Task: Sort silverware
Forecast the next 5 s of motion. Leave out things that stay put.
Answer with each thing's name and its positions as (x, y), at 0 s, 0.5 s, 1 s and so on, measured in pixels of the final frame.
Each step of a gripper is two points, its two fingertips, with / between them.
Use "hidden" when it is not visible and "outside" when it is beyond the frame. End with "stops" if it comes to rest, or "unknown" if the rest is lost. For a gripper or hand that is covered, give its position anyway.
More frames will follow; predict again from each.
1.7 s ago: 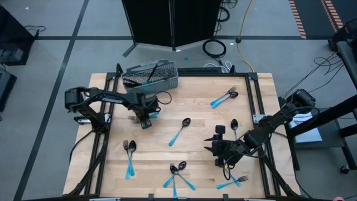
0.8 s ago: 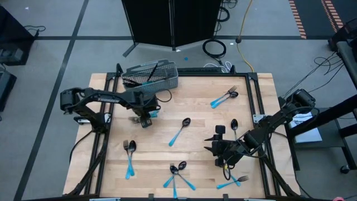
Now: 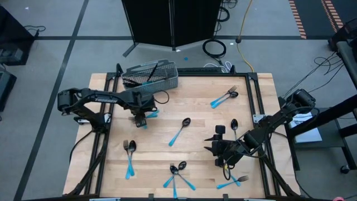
robot's left gripper: (141, 112)/(142, 116) (144, 115)/(145, 118) (145, 117)/(146, 121) (143, 117)/(144, 121) (143, 118)/(144, 121) (145, 120)/(146, 124) (144, 117)/(145, 121) (144, 112)/(144, 116) (143, 113)/(144, 117) (143, 115)/(143, 118) (143, 116)/(143, 117)

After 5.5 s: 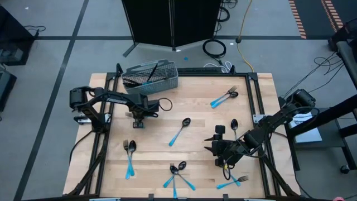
blue-handled fork: (140, 114) (132, 111) (134, 109) (144, 98) (148, 89) (151, 81) (153, 76) (152, 77) stops
small blue-handled spoon: (136, 117) (129, 116) stops
robot's left gripper: (137, 115)/(137, 115) (131, 109)/(131, 109) (128, 105)/(128, 105) (149, 99)/(149, 99) (150, 64)/(150, 64) (151, 67)/(151, 67) (154, 69)/(153, 70) (157, 69)/(155, 71) (152, 65)/(151, 69) (156, 113)/(156, 116) (163, 156)/(161, 160)
robot's right gripper: (204, 146)/(205, 140) (204, 145)/(204, 139) (204, 145)/(204, 139) (204, 145)/(204, 139) (203, 143)/(204, 138) (196, 126)/(199, 121) (195, 127)/(197, 122) stops

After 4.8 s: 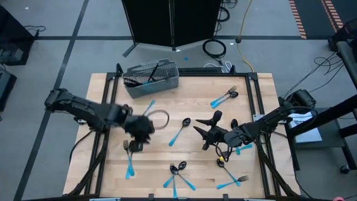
blue-handled fork: (173, 181) (173, 181) (173, 181) (174, 181) (174, 179) (174, 177) (170, 162) (162, 126) (154, 90) (156, 70) (156, 74)
blue-handled spoon: (182, 178) (182, 178) (182, 178) (182, 178) (184, 178) (186, 180) stops
robot's left gripper: (150, 140)/(150, 143) (171, 173)/(168, 177) (179, 186)/(176, 189) (175, 181)/(172, 183) (174, 176)/(171, 179) (173, 177)/(173, 177) (175, 174)/(175, 174) (164, 118)/(164, 118) (146, 67)/(146, 67) (153, 67)/(153, 67) (157, 71)/(155, 72)

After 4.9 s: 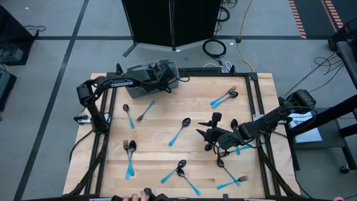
robot's left gripper: (156, 70)/(155, 71) (160, 68)/(158, 71) (171, 91)/(172, 95) (174, 135)/(173, 139) (157, 152)/(157, 156) (139, 152)/(141, 155) (136, 157)/(138, 159) (132, 151)/(135, 152) (130, 154)/(133, 154) (125, 151)/(129, 151) (126, 152)/(130, 152)
robot's right gripper: (197, 129)/(198, 123) (197, 129)/(198, 123) (197, 129)/(198, 124) (198, 133)/(199, 127) (196, 133)/(198, 127) (195, 137)/(196, 131) (197, 146)/(198, 140) (199, 150)/(200, 143) (202, 149)/(202, 143) stops

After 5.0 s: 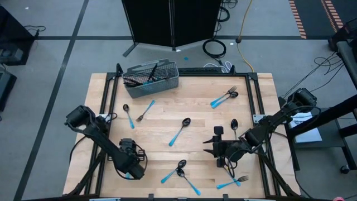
blue-handled fork: (129, 158) (129, 158) (132, 149) (138, 134) (143, 118) (154, 85) (156, 61) (154, 64) (153, 68) (154, 70) (153, 73)
blue-handled spoon: (131, 159) (131, 159) (129, 158) (127, 156) (126, 154) stops
robot's left gripper: (126, 152)/(130, 152) (126, 152)/(130, 152) (129, 152)/(130, 152) (130, 144)/(130, 144) (149, 114)/(150, 114) (157, 79)/(157, 79) (160, 54)/(160, 54) (159, 63)/(159, 63) (159, 66)/(159, 66) stops
robot's right gripper: (204, 149)/(203, 143) (204, 149)/(204, 143) (204, 149)/(204, 143) (204, 149)/(204, 143) (203, 147)/(203, 141) (202, 140)/(202, 134) (202, 126)/(202, 121) (201, 109)/(202, 105) (197, 103)/(199, 98) stops

